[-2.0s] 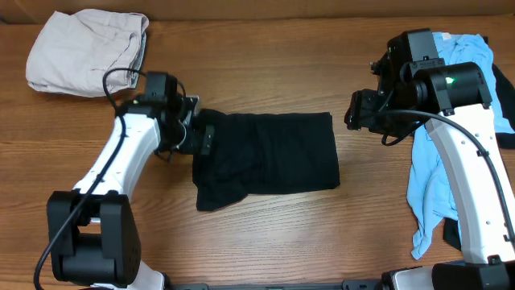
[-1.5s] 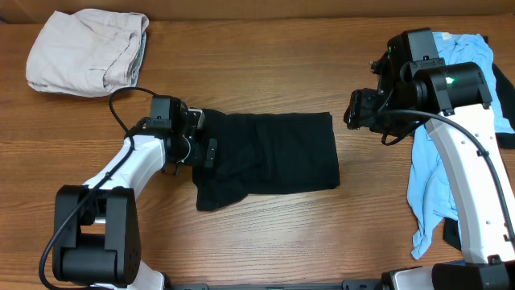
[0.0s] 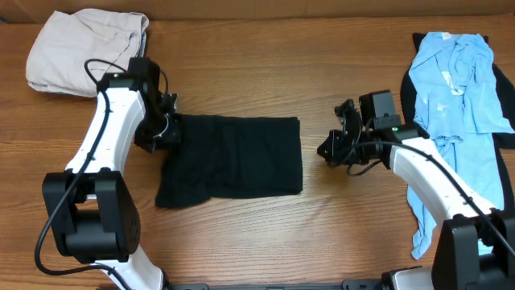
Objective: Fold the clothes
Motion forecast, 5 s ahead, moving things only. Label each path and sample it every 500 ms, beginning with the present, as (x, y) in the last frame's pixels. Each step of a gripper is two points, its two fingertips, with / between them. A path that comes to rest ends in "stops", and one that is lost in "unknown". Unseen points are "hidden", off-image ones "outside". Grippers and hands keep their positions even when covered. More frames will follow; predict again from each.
black garment: (230, 158) (231, 153) (244, 152) (261, 154) (267, 153) (265, 152) (263, 152) (262, 152) (262, 153) (267, 156) (267, 156)
robot's left gripper: (176, 148)/(176, 148) (193, 126)/(193, 126) (224, 126)/(224, 126) (259, 133)/(259, 133) (280, 160)/(281, 160) (267, 151)/(302, 163) (265, 44)/(313, 52) (178, 31)/(228, 29) (171, 34)/(221, 33) (168, 39)/(218, 38) (165, 38)/(215, 37)
robot's right gripper: (320, 154)/(320, 154) (293, 157)/(293, 157) (293, 156)/(293, 156) (298, 156)/(298, 156) (311, 152)/(311, 152) (359, 119)/(361, 120) (359, 117)/(366, 119) (256, 147)/(271, 139) (249, 157)/(252, 155) (278, 194)/(286, 192) (286, 190)/(298, 187)

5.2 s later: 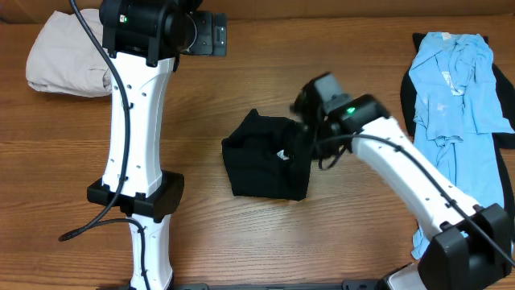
black garment: (267, 156) (267, 156) (276, 148) (285, 142) (284, 145) (285, 146) (284, 145) (283, 146) (288, 153) (294, 160) (294, 160)
robot's left gripper: (165, 38)/(215, 37) (165, 38)/(215, 37) (166, 37)/(215, 37) (166, 36)/(216, 36) (166, 36)/(216, 36) (166, 36)/(216, 36) (166, 35)/(216, 37) (172, 42)/(220, 45) (172, 42)/(220, 45) (175, 43)/(222, 46) (237, 103)/(276, 109)
robot's right gripper: (287, 160)/(300, 157) (277, 135)/(290, 134) (292, 118)/(292, 118) (311, 103)/(336, 106) (275, 146)/(297, 145) (302, 172)/(302, 172) (288, 165)/(310, 162) (284, 171)/(285, 171) (316, 193)/(316, 193) (322, 183)/(346, 188) (374, 134)/(408, 150)

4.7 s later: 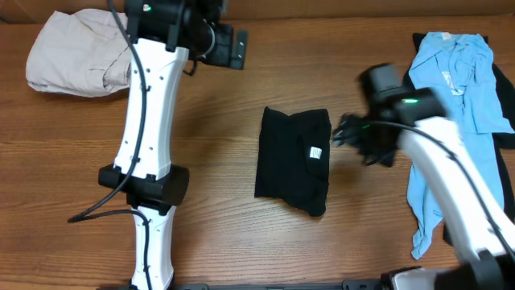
black garment: (294, 160) (294, 160) (284, 152) (259, 133) (243, 121) (238, 122) (233, 125) (231, 126) (228, 125) (226, 113) (176, 70)
robot's left gripper: (199, 53)/(243, 57) (250, 134)/(288, 141) (278, 150)/(311, 160) (252, 131)/(284, 147) (238, 90)/(270, 109) (258, 120)/(291, 134) (229, 142)/(261, 160) (236, 127)/(268, 142) (243, 131)/(254, 135) (235, 124)/(236, 124) (188, 54)/(189, 54)
robot's right gripper: (339, 147)/(371, 158) (377, 133)/(412, 148) (377, 131)/(411, 146) (377, 130)/(411, 144) (377, 127)/(412, 142) stops

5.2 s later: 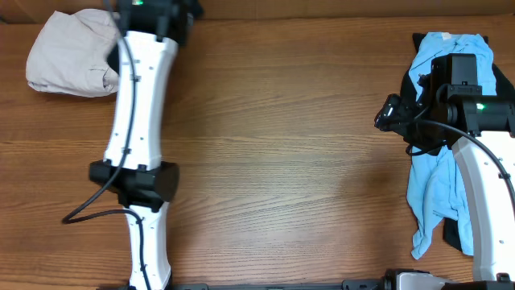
black garment: (143, 47) (106, 42) (69, 38) (42, 34) (59, 37) (75, 39) stops
robot's left gripper: (148, 25)/(149, 25) (32, 5)/(33, 5) (28, 20)/(29, 19) (39, 20)/(42, 20) (79, 20)/(118, 13) outside outside stops
robot's right gripper: (376, 124)/(411, 139) (376, 124)/(411, 139) (376, 125)/(411, 140) (376, 127)/(411, 142) (376, 127)/(411, 142) (393, 102)/(440, 115) (499, 136)/outside (481, 109)/outside (412, 89)/(467, 89) (375, 150)/(422, 145) (364, 163)/(410, 155)

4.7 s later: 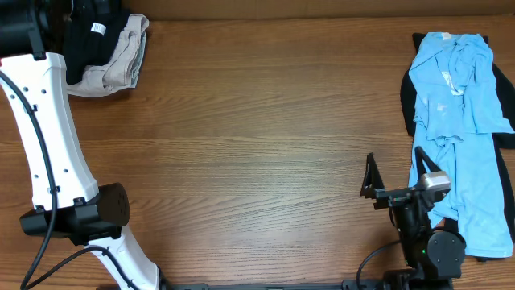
robot's left gripper: outside outside outside outside (62, 2)/outside (141, 77)/(193, 86) (123, 85)/(176, 87) (127, 158)/(173, 157) (131, 172)/(173, 168) stops
robot's right gripper: (368, 156)/(415, 149) (363, 164)/(409, 155) (358, 170)/(401, 161) stops

